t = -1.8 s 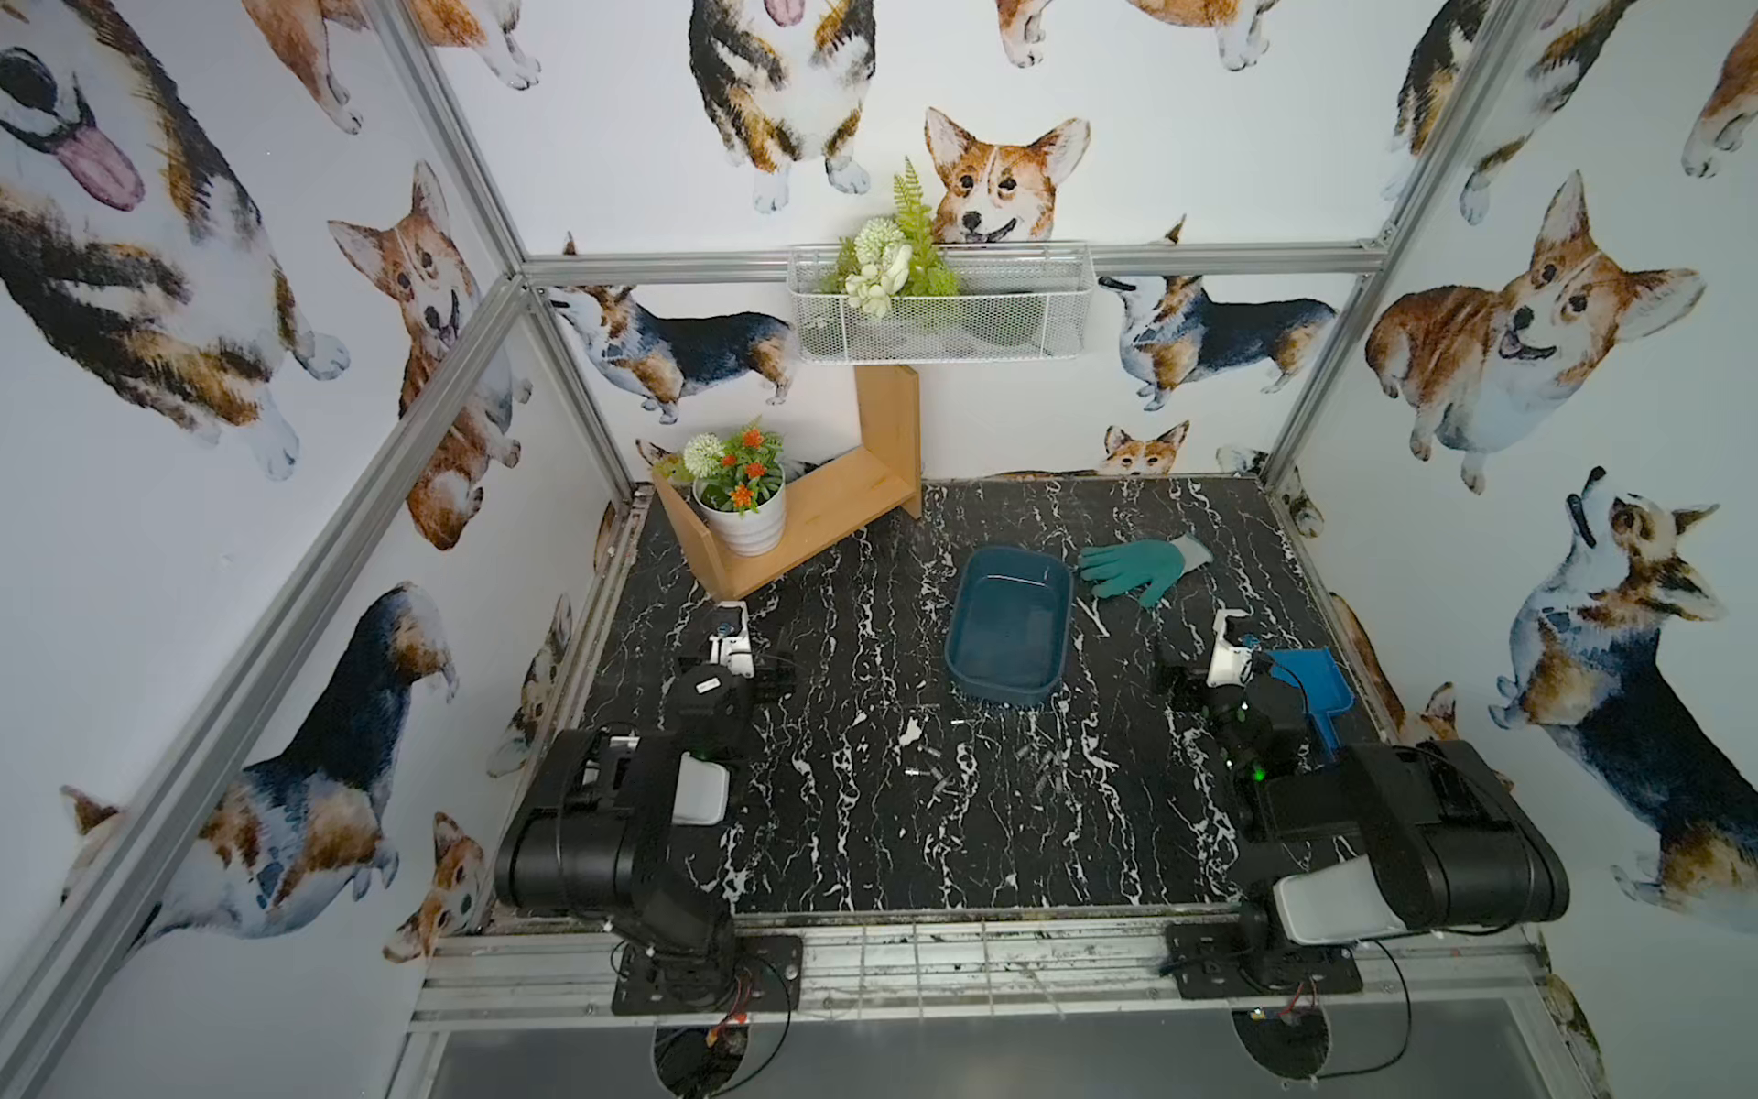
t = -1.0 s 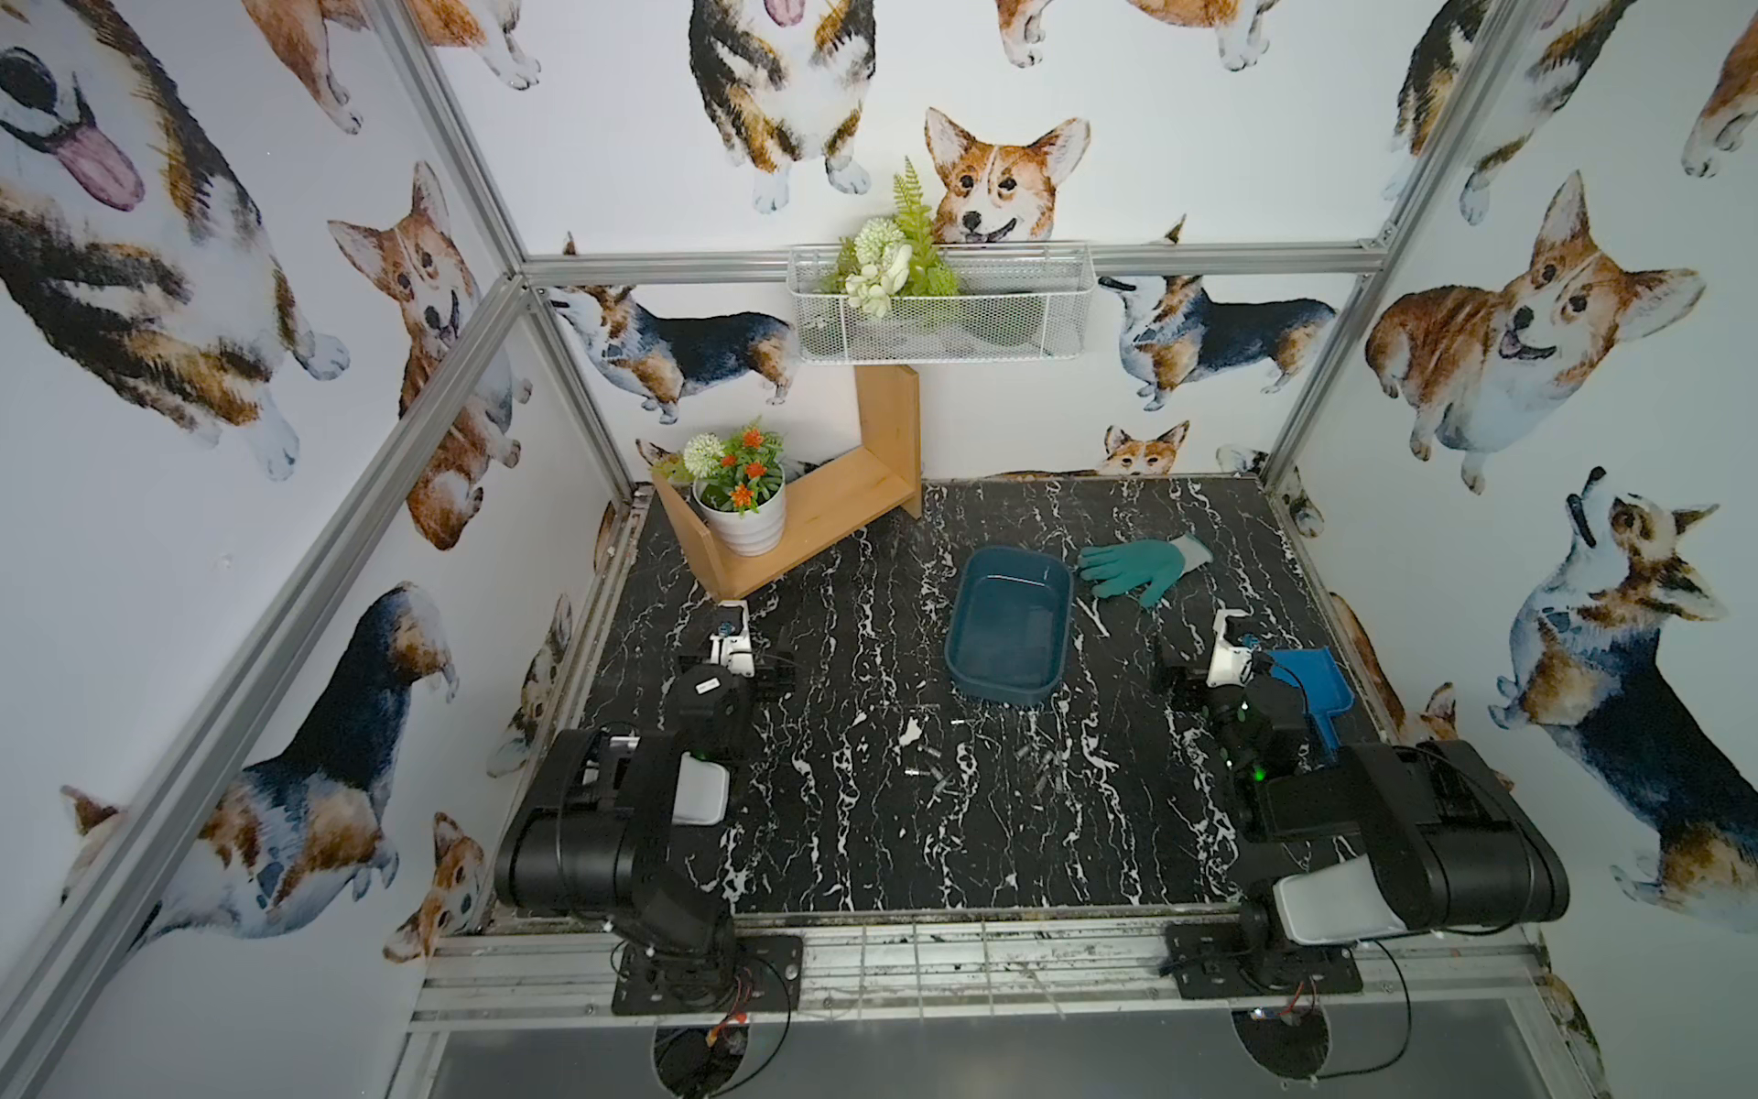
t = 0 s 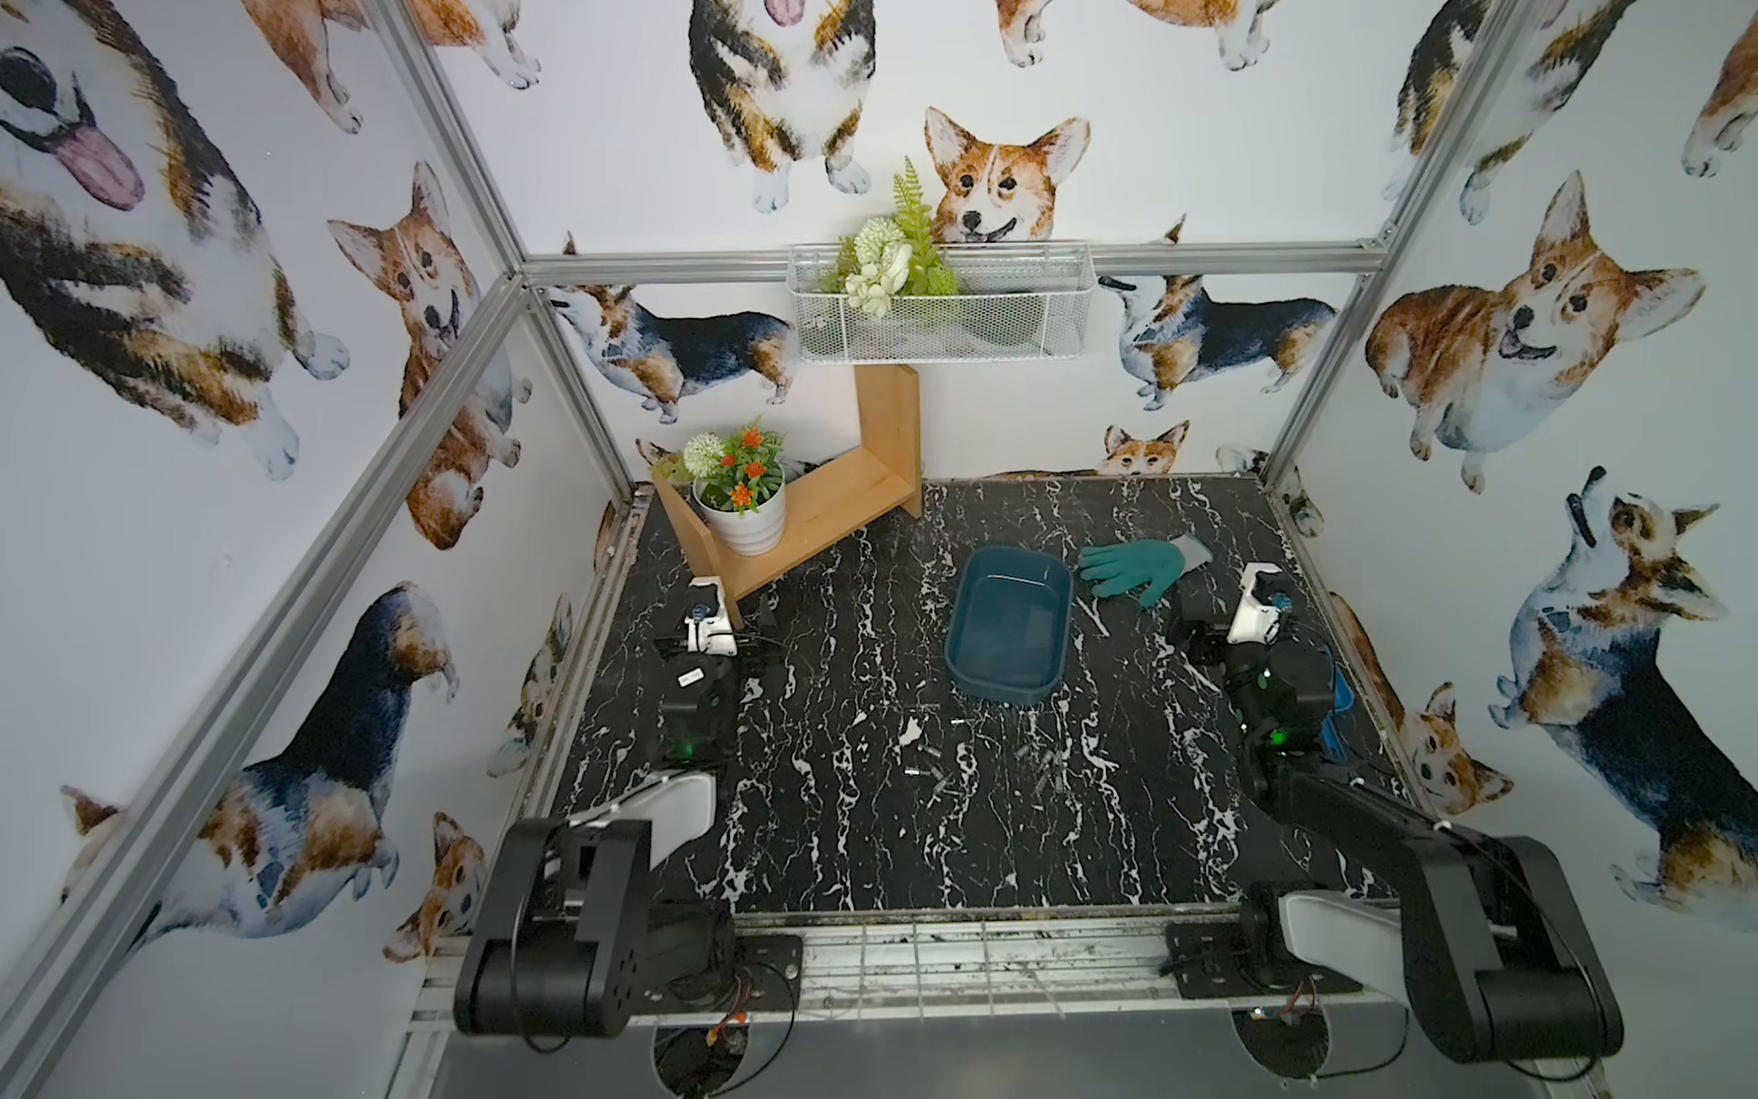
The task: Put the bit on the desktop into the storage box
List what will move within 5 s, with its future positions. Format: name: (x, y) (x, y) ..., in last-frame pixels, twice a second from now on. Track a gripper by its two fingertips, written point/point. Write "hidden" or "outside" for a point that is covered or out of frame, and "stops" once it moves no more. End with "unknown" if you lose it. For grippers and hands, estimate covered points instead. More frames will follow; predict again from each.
left gripper: (659, 640)/(775, 646) (709, 615)/(753, 657) (805, 645)/(838, 688) (857, 672)/(879, 714) stops
right gripper: (1173, 637)/(1291, 629) (1189, 626)/(1209, 580) (1105, 668)/(1118, 624) (1058, 677)/(1064, 636) (1047, 657)/(1053, 618) (1027, 642)/(1032, 606) (1033, 671)/(1036, 633) (1055, 733)/(1054, 689) (1066, 779)/(1062, 735) (1061, 800)/(1055, 761) (1059, 809)/(1053, 775)

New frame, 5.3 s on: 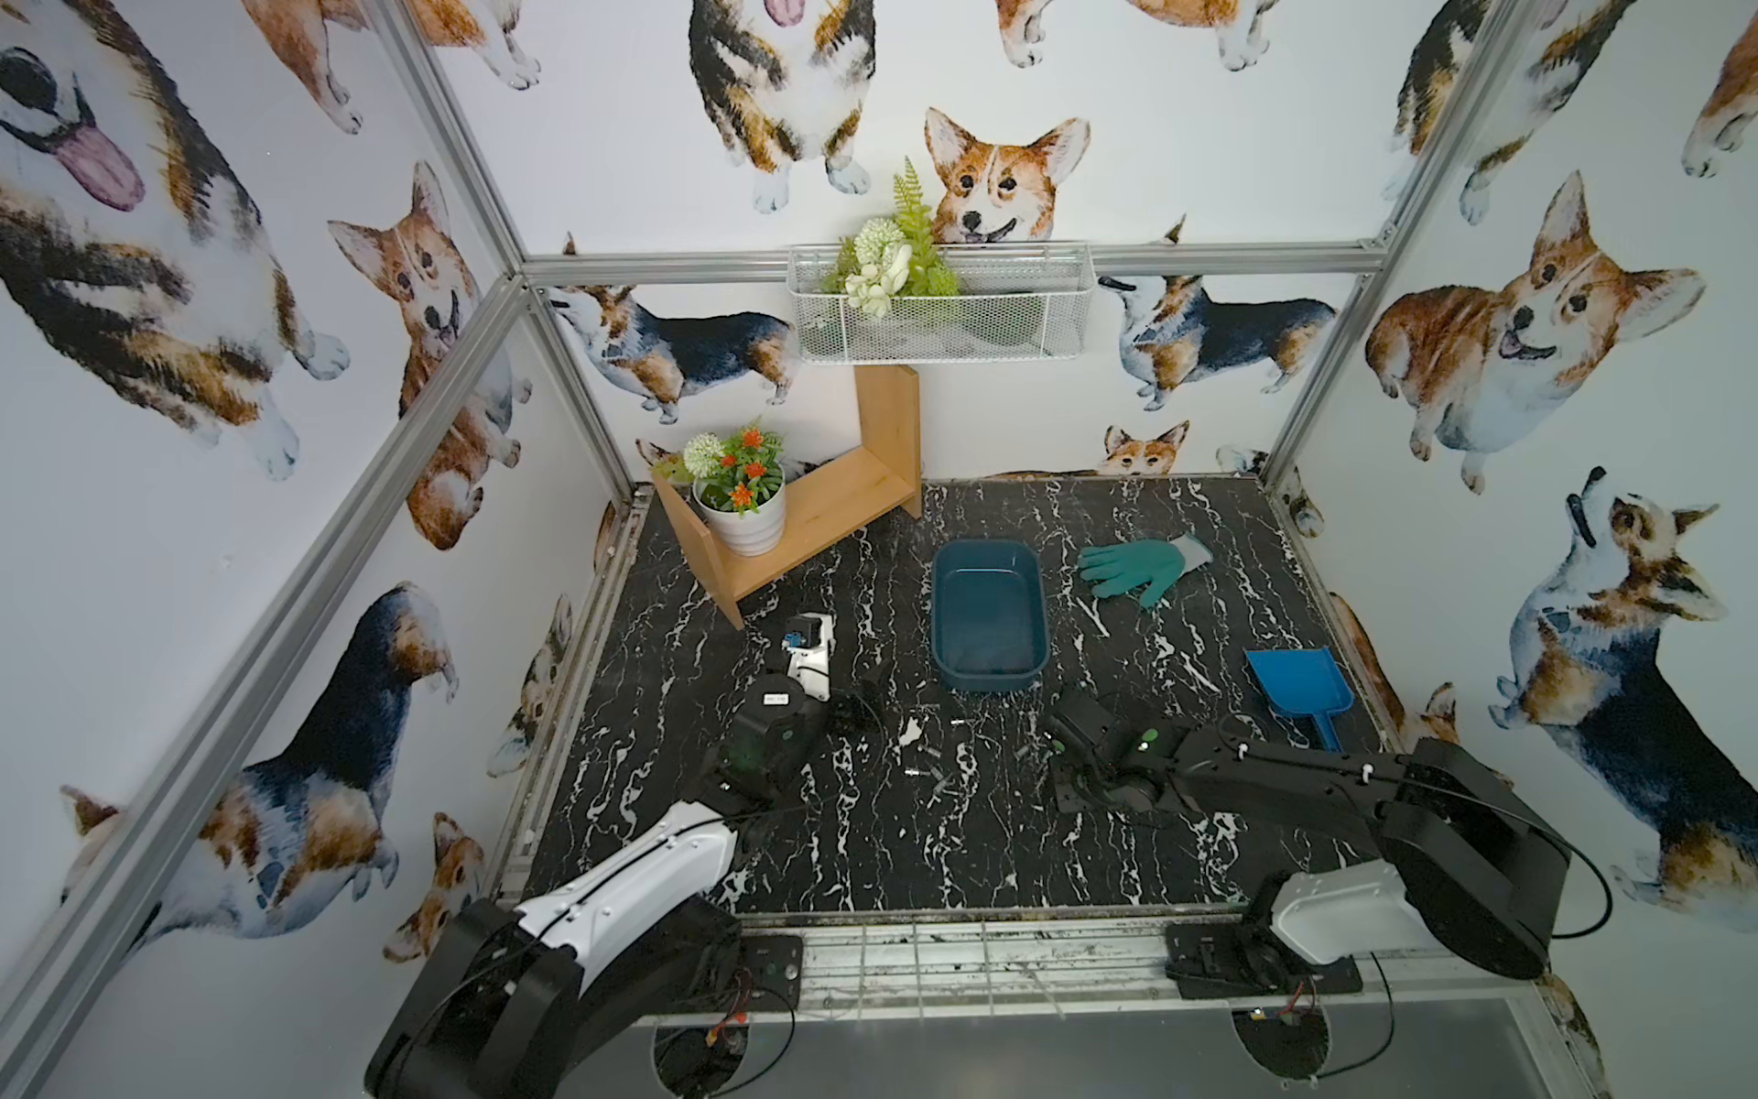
small silver bit: (1060, 800) (1060, 800) hidden hidden hidden hidden (981, 640) (981, 640) (981, 640) hidden hidden
left gripper: (862, 684)/(879, 725) (862, 684)/(879, 725) (862, 684)/(879, 725) (862, 684)/(879, 725) (862, 684)/(879, 725) (864, 685)/(880, 726) (876, 688)/(890, 730) (924, 701)/(922, 745) (973, 721)/(954, 759) (994, 719)/(969, 756) (994, 724)/(968, 756)
right gripper: (1060, 811)/(1055, 780) (1063, 805)/(1057, 793) (1074, 816)/(1069, 805) (1044, 742)/(1039, 731) (1014, 671)/(1009, 660) (993, 643)/(990, 626) (1014, 654)/(1010, 614) (1080, 704)/(1078, 655) (1119, 735)/(1113, 672) stops

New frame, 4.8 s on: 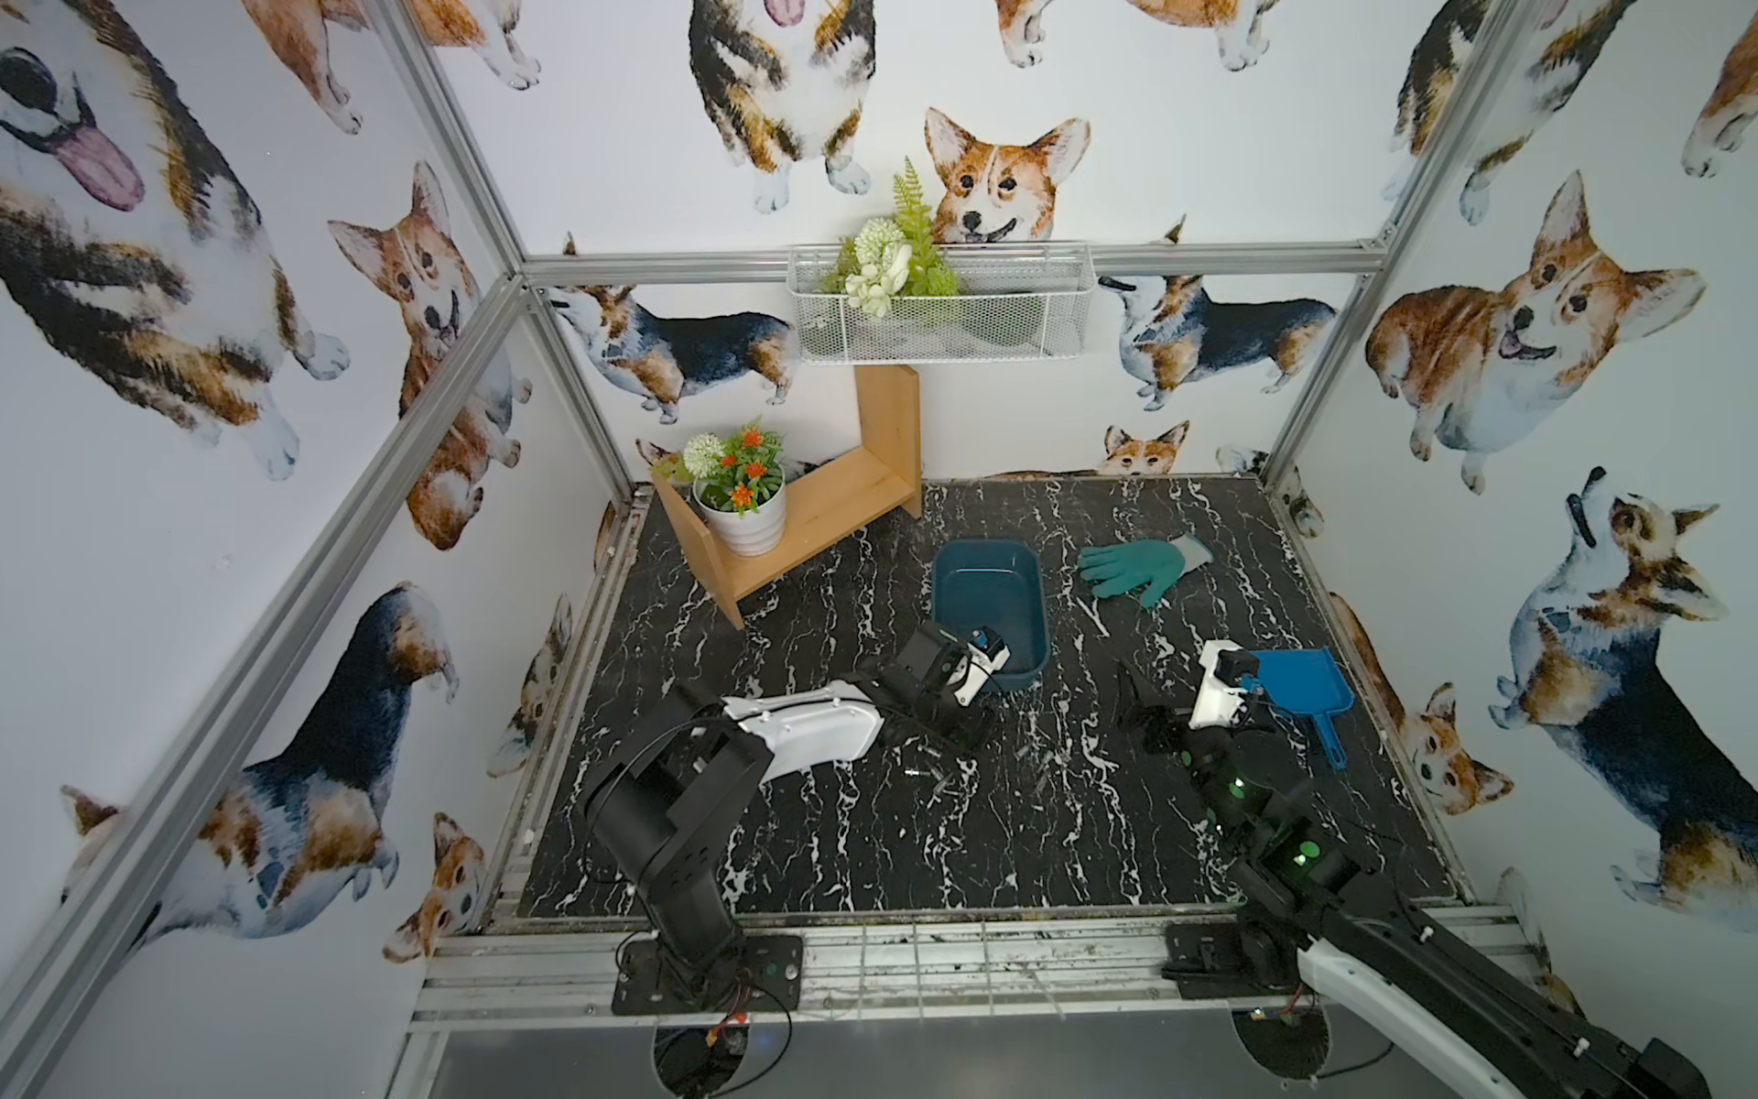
small silver bit: hidden hidden hidden (961, 745) (961, 745) (961, 745) hidden hidden (967, 629) stops
left gripper: (997, 723)/(972, 756) (990, 725)/(963, 756) (981, 730)/(955, 759) (972, 736)/(948, 764) (969, 741)/(953, 757) (968, 742)/(957, 750) (972, 716)/(961, 724) (978, 655)/(967, 663) (992, 601)/(977, 625) (930, 637)/(924, 679) (866, 692)/(870, 732)
right gripper: (1126, 736)/(1124, 668) (1126, 736)/(1124, 668) (1126, 736)/(1124, 668) (1126, 736)/(1124, 668) (1126, 736)/(1124, 668) (1126, 736)/(1124, 668) (1125, 736)/(1123, 668) (1122, 736)/(1120, 668) (1116, 735)/(1112, 668) (1092, 743)/(1090, 686) (1071, 762)/(1069, 715)

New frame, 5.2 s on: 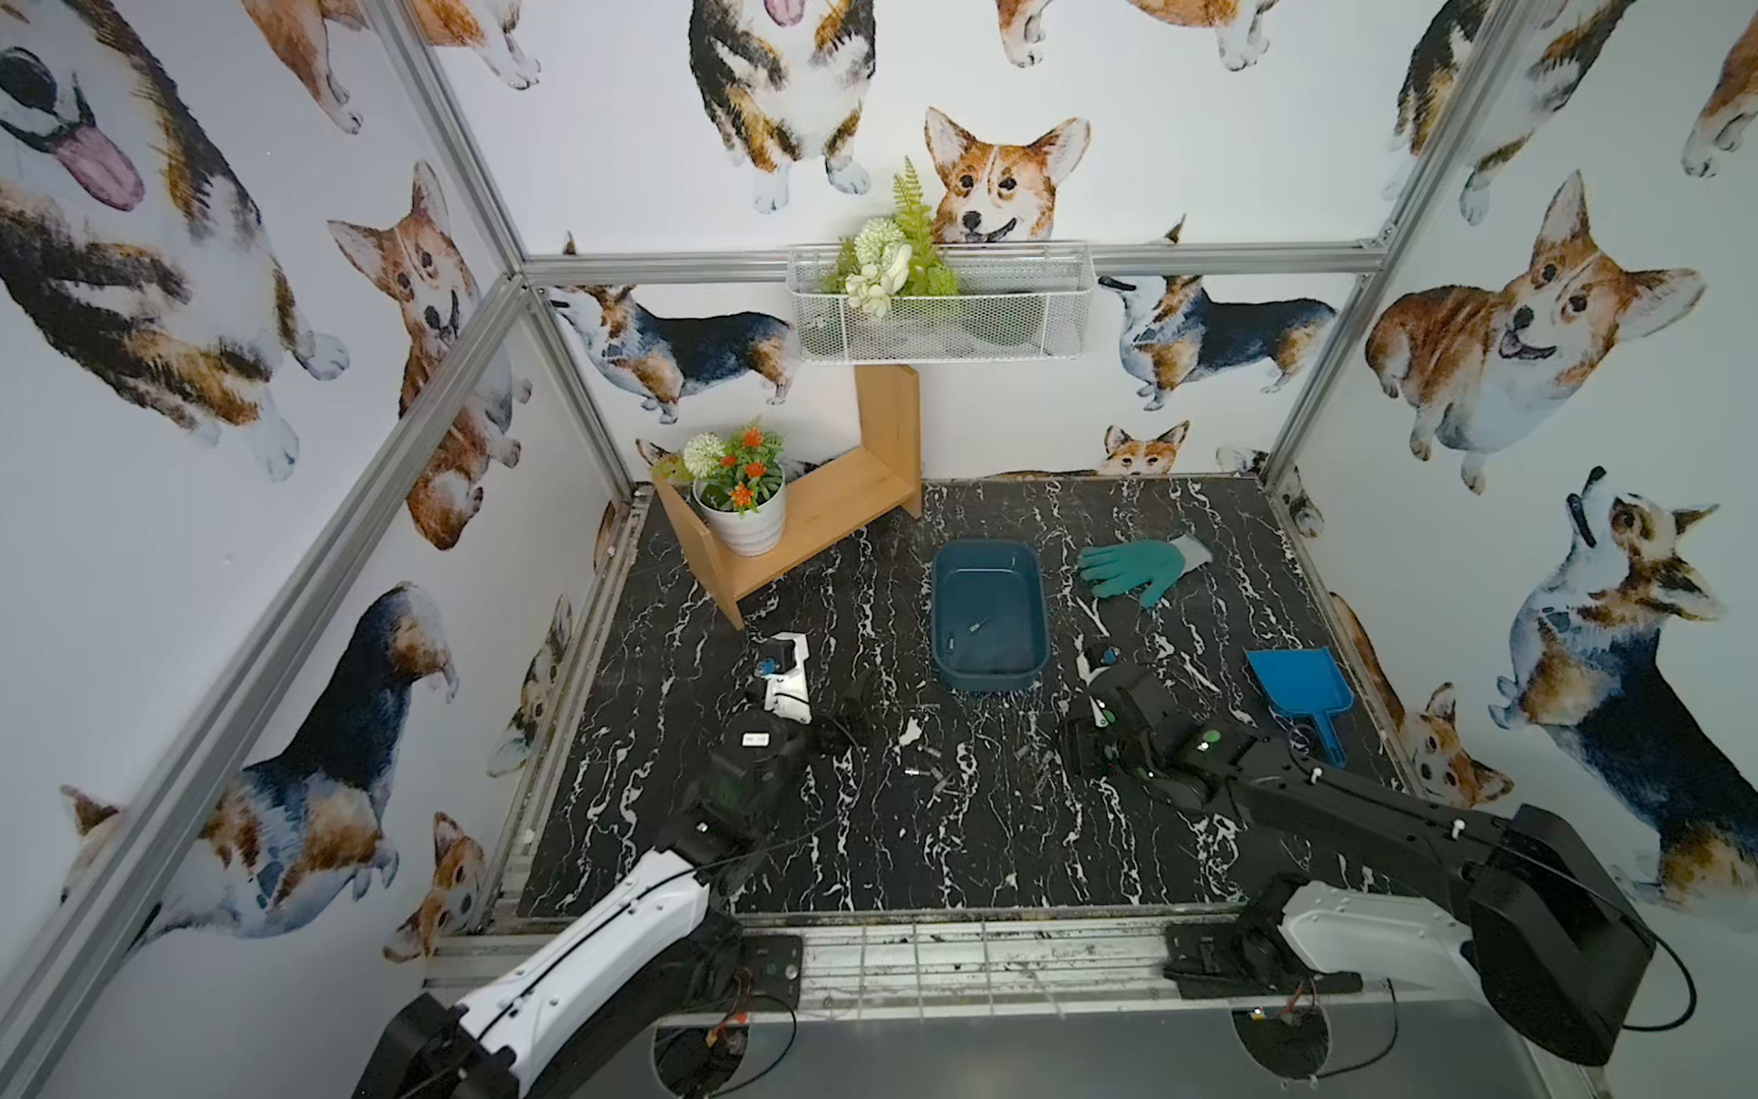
small silver bit: (1071, 764) (1071, 764) (1071, 764) (1071, 764) (1071, 764) hidden hidden hidden (989, 643) stops
left gripper: (852, 706)/(857, 745) (852, 706)/(857, 745) (854, 706)/(860, 745) (854, 706)/(860, 745) (854, 706)/(860, 745) (854, 706)/(860, 745) (857, 706)/(862, 745) (857, 706)/(862, 745) (857, 706)/(862, 745) (874, 706)/(876, 747) (909, 739)/(902, 778)
right gripper: (1066, 769)/(1063, 725) (1074, 778)/(1068, 737) (1071, 777)/(1066, 743) (1072, 774)/(1066, 751) (1074, 769)/(1068, 758) (1071, 764)/(1066, 753) (1060, 705)/(1057, 694) (1008, 646)/(1005, 635) (992, 632)/(986, 593) (1058, 695)/(1055, 651) (1094, 746)/(1089, 691)

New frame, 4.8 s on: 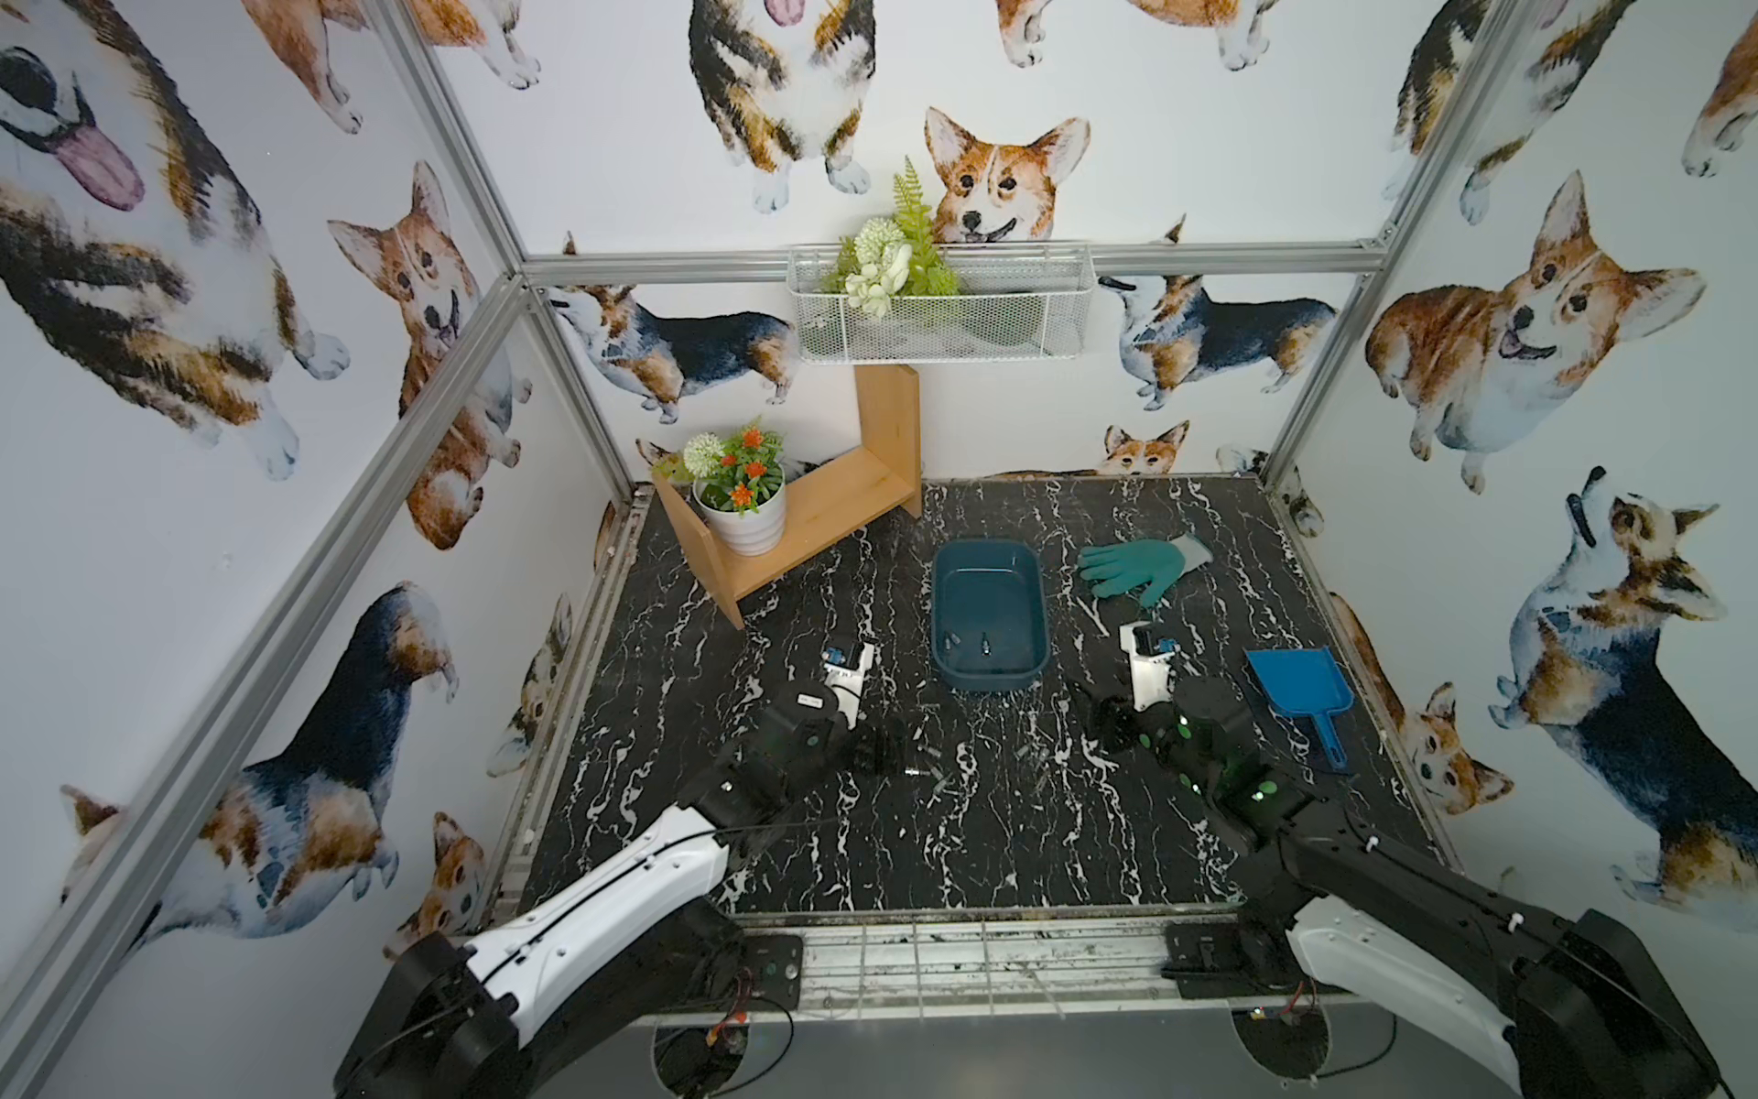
left gripper: (901, 731)/(898, 772) (926, 756)/(909, 791) (939, 758)/(918, 794) (942, 765)/(918, 801) (940, 775)/(915, 809) (937, 782)/(915, 813) (933, 792)/(915, 816) (928, 802)/(918, 816) (928, 805)/(920, 813) (923, 797)/(915, 805) (970, 703)/(961, 712)

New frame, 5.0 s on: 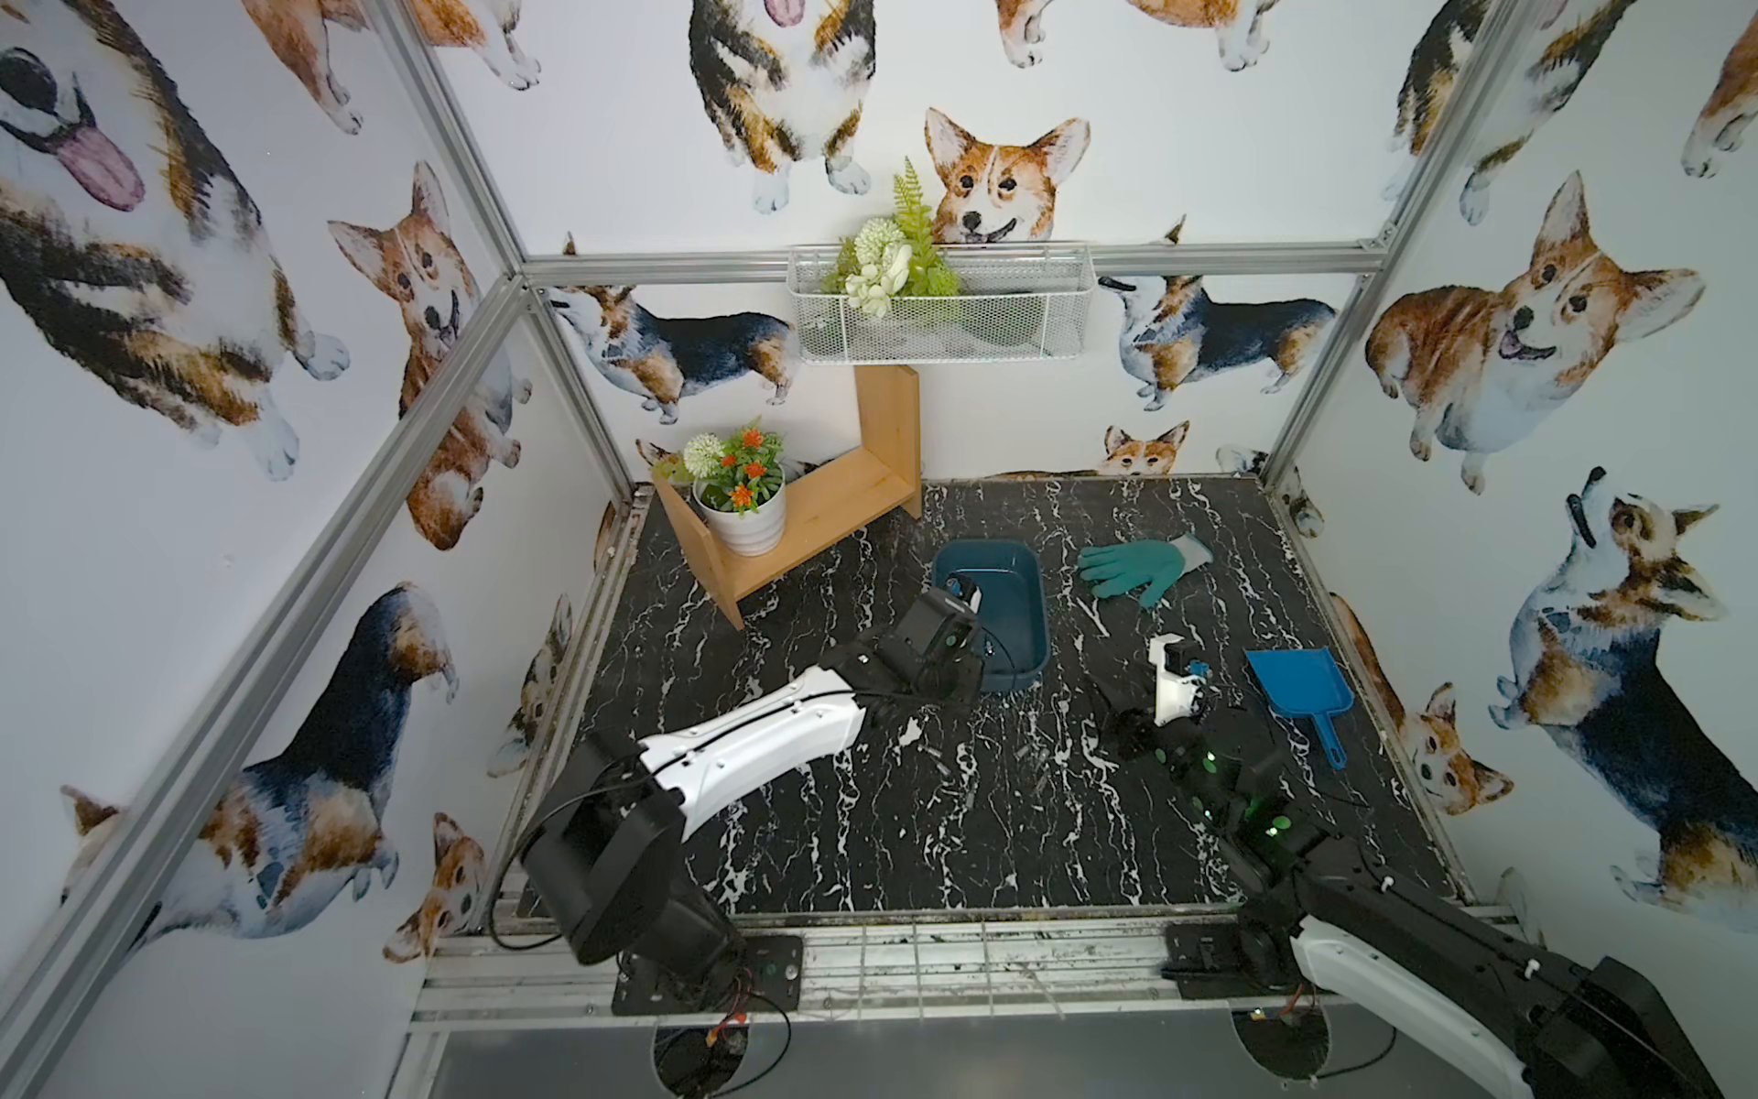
left gripper: (970, 703)/(961, 712) (994, 654)/(983, 662) (961, 626)/(950, 667) (848, 686)/(849, 727) (831, 708)/(835, 749) stops
right gripper: (1102, 750)/(1096, 690) (1102, 750)/(1096, 687) (1097, 735)/(1092, 675) (1072, 752)/(1069, 701) (1046, 774)/(1043, 728) (1036, 786)/(1032, 746) (1036, 786)/(1030, 752) (1039, 780)/(1034, 762) (1043, 778)/(1038, 767) (1049, 767)/(1043, 756) (1034, 693)/(1030, 682)

